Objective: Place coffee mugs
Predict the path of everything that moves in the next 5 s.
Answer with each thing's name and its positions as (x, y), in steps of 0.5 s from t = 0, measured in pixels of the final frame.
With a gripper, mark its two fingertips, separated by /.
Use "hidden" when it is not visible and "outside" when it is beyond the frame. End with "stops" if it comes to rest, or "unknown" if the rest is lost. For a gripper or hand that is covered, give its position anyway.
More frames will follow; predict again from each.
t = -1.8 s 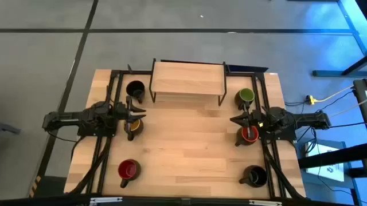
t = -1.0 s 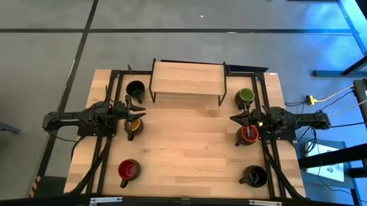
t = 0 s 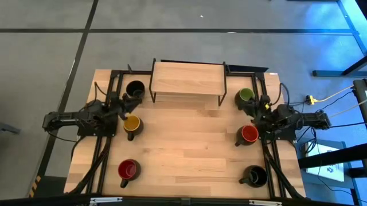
black mug with orange-red interior: (247, 136) (247, 136) (247, 136) (247, 136) (247, 136) (247, 136) (247, 135) (244, 131) (236, 118) (225, 97) (220, 81)
robot's left gripper: (141, 98)/(141, 100) (139, 93)/(139, 94) (152, 96)/(152, 97) (159, 95)/(160, 97) stops
robot's right gripper: (237, 101)/(237, 101) (235, 103)/(235, 103) (238, 110)/(238, 109) (244, 127)/(244, 127) (245, 131)/(247, 129) (238, 135)/(245, 131) (238, 136)/(243, 133) (239, 134)/(240, 134) (228, 125)/(228, 125) (216, 101)/(216, 100) (211, 82)/(212, 82)

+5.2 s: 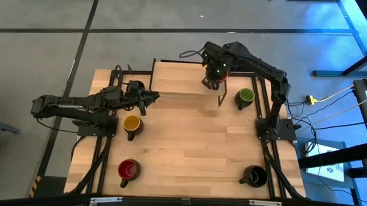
black mug with orange-red interior: (219, 76) (220, 72) (220, 72) (217, 69) (216, 66) stops
robot's left gripper: (159, 93)/(160, 95) (159, 93)/(160, 95) (159, 93)/(160, 95) (159, 93)/(160, 95) (159, 93)/(160, 95) (159, 93)/(160, 95) (159, 93)/(160, 95) (159, 93)/(160, 95) (162, 98)/(163, 100) (154, 111)/(155, 114) (134, 111)/(135, 115)
robot's right gripper: (212, 81)/(212, 81) (213, 75)/(213, 75) (213, 75)/(213, 75) (212, 75)/(214, 73) (210, 70)/(213, 68) (211, 68)/(214, 65) (211, 68)/(215, 64) (214, 64)/(220, 59) (217, 104)/(220, 96) (221, 129)/(224, 122) (217, 132)/(220, 125)

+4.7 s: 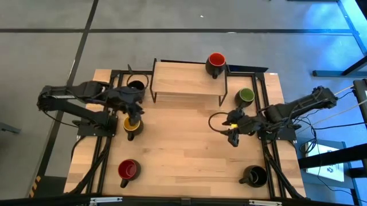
black mug with yellow interior: (134, 127) (134, 127) (134, 127) (134, 127) (134, 127) (141, 125) (155, 107) (171, 89) (184, 76) (189, 74) (190, 74)
robot's left gripper: (141, 110)/(143, 113) (134, 109)/(135, 114) (135, 109)/(135, 115) (132, 114)/(132, 119) (134, 116)/(134, 119) (140, 114)/(140, 114) (150, 94)/(150, 94) (165, 75)/(165, 75) (181, 64)/(181, 64) (185, 62)/(185, 63) (186, 64)/(186, 65)
robot's right gripper: (220, 133)/(222, 125) (216, 126)/(220, 120) (217, 124)/(221, 118) (217, 122)/(222, 115) (217, 119)/(222, 113) (218, 119)/(222, 113) (218, 122)/(222, 115) (221, 121)/(225, 115) (223, 124)/(228, 118) stops

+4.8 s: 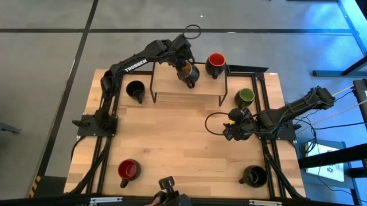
black mug with yellow interior: (189, 74) (192, 72) (195, 70) (196, 69) (196, 69) (196, 69) (196, 69) (196, 68) stops
robot's left gripper: (185, 65)/(185, 65) (187, 62)/(188, 64) (190, 58)/(192, 61) (187, 64)/(188, 67) (181, 72)/(182, 75) (182, 64)/(184, 67) (183, 59)/(185, 62) (187, 70)/(188, 74) (186, 64)/(188, 67) (185, 63)/(188, 66) (183, 61)/(186, 65)

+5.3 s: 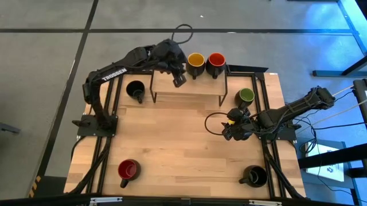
robot's left gripper: (184, 67)/(186, 71) (181, 80)/(182, 84) (175, 87)/(176, 91) (176, 100)/(176, 104) (170, 117)/(170, 121) (159, 125)/(158, 129) (156, 131)/(155, 135) (157, 131)/(156, 135) (157, 128)/(157, 132) stops
robot's right gripper: (222, 123)/(227, 117) (220, 124)/(225, 118) (217, 125)/(223, 120) (210, 130)/(215, 122) (205, 130)/(208, 124) (201, 147)/(204, 141) (224, 166)/(229, 162) (242, 177)/(250, 175) (245, 177)/(253, 176) (243, 175)/(248, 174) (230, 169)/(230, 169)

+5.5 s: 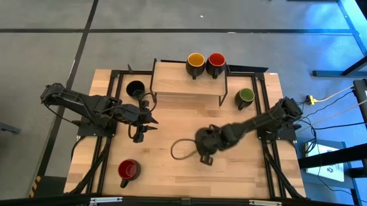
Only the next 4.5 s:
black mug with grey interior: (205, 139) (196, 125) (194, 121) (193, 120) (187, 110) (181, 99) (178, 92) (178, 96) (181, 106) (184, 117)
robot's right gripper: (203, 147)/(203, 146) (195, 133)/(195, 133) (193, 131)/(193, 130) (193, 131)/(193, 131) (189, 121)/(189, 121) (184, 108)/(184, 108) (179, 99)/(179, 99) (179, 98)/(179, 98) (181, 106)/(181, 106) (186, 129)/(186, 129)

